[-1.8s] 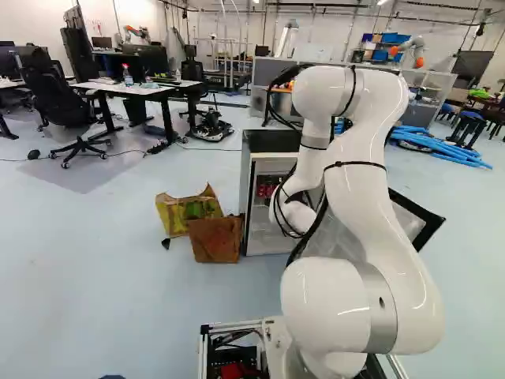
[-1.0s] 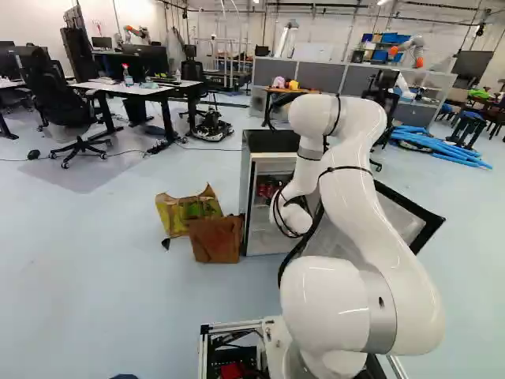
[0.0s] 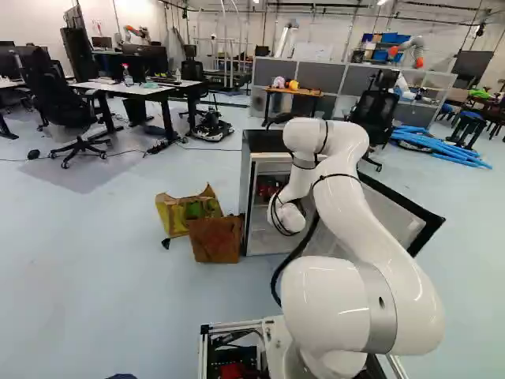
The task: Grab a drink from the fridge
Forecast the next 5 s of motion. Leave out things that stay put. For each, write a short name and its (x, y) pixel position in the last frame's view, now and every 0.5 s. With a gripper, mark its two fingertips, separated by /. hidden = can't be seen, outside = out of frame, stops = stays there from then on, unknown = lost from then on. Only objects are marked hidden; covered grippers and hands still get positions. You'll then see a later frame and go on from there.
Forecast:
robot's right gripper: (268, 193)/(290, 195) (266, 190)/(288, 191) (265, 191)/(287, 192) (264, 191)/(285, 191) (263, 191)/(284, 191) (264, 191)/(283, 191) (266, 190)/(281, 191) (266, 190)/(280, 190) stops

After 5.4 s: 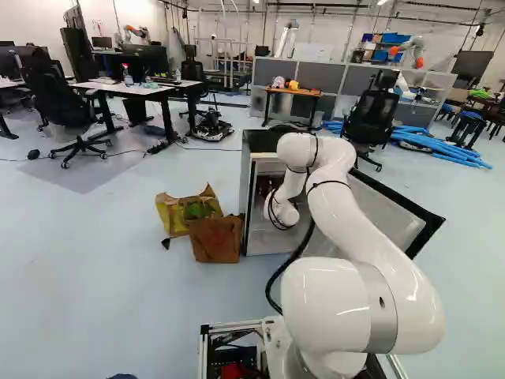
red soda can: (266, 190) (266, 190) (266, 190) (266, 190) (267, 189) (268, 189) (270, 188) (271, 187) (273, 187) (276, 188) (280, 187)
robot's right gripper: (263, 188)/(276, 188) (263, 187)/(276, 187) (262, 186)/(275, 185) (265, 185)/(272, 185) (265, 187)/(273, 187) (266, 188)/(274, 188) (268, 188)/(276, 188) (269, 189)/(278, 189) (271, 189)/(280, 189) (273, 190)/(283, 190) (275, 188)/(286, 188)

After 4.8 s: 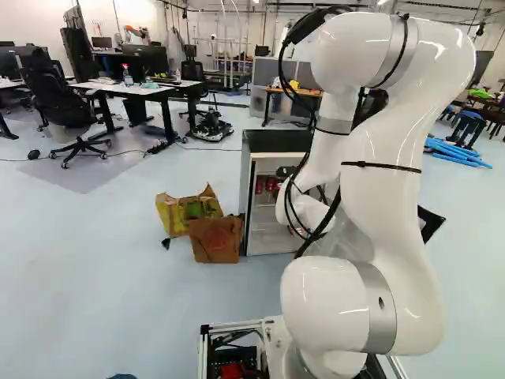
red soda can: (279, 188) (281, 186) (282, 182) (283, 178) (283, 172) (283, 167) (284, 159) (285, 152) hidden hidden hidden
robot's right gripper: (275, 190)/(285, 190) (276, 184)/(287, 184) (277, 177)/(288, 177) (278, 170)/(289, 170) (278, 165)/(289, 165) (278, 160)/(289, 159) (280, 153)/(291, 153) (282, 146)/(292, 146) (283, 140)/(294, 140) stops

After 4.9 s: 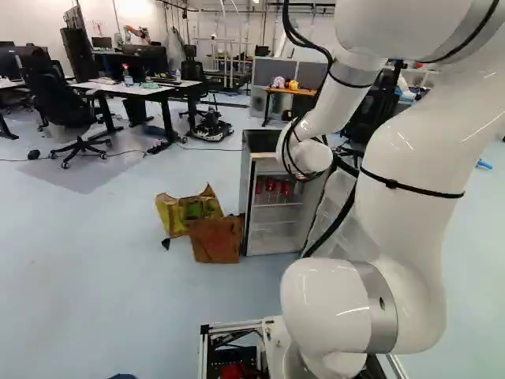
robot's right gripper: (284, 139)/(294, 139) (282, 137)/(293, 137) (281, 135)/(291, 135) (279, 133)/(289, 134) (278, 135)/(287, 135) (277, 135)/(288, 135) (270, 135)/(296, 136) (271, 138)/(298, 139) (274, 140)/(302, 142) (285, 139)/(315, 141) (297, 141)/(329, 145)

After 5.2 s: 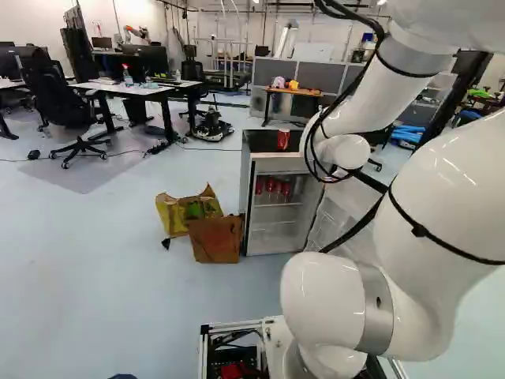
robot's right gripper: (302, 142)/(335, 147) (316, 145)/(352, 151) (329, 150)/(366, 158) (339, 159)/(376, 168) (349, 163)/(387, 175) (361, 166)/(398, 180) (371, 168)/(407, 185) (379, 169)/(414, 188) (388, 167)/(423, 187) (388, 169)/(421, 189) (384, 172)/(415, 191)

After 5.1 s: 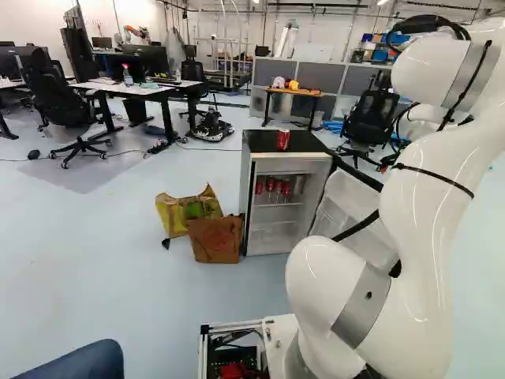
black fridge door with white lining: (365, 231) (365, 231) (365, 231) (365, 231) (362, 232) (354, 235) (347, 238) (339, 240) (327, 242) (316, 243) (305, 243)
robot's right gripper: (383, 173)/(414, 192) (376, 178)/(407, 198) (374, 180)/(405, 200) (373, 182)/(403, 203) (370, 185)/(401, 206) (367, 188)/(398, 209) (362, 190)/(394, 213) (357, 193)/(390, 215) (350, 196)/(385, 217) (342, 198)/(378, 217) (335, 202)/(373, 217)

